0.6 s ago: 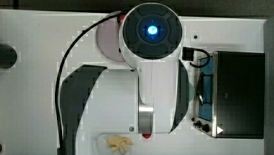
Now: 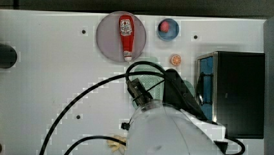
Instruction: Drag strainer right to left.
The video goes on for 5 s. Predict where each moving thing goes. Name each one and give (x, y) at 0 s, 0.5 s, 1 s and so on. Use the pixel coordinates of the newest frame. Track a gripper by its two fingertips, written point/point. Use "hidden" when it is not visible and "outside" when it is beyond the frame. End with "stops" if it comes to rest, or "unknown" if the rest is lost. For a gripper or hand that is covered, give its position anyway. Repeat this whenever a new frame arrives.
green oval strainer: (149, 89) (149, 89) (149, 89) (148, 90) (142, 92) (131, 92) (112, 91) (93, 89) (87, 89) (73, 89) (62, 89)
gripper: (158, 123)/(138, 92) (149, 100)/(140, 77) (146, 109)/(143, 90) (137, 103)/(135, 86) (131, 106)/(130, 89) (120, 104)/(118, 87) (105, 102)/(103, 85) (87, 100)/(85, 84) (78, 99)/(77, 83) (62, 99)/(64, 82) (49, 102)/(49, 85)

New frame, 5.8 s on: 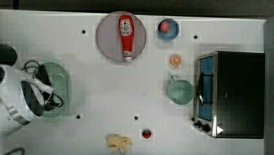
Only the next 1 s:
gripper: (53, 103)/(47, 84) (109, 79)/(91, 54) (231, 103)/(218, 71)

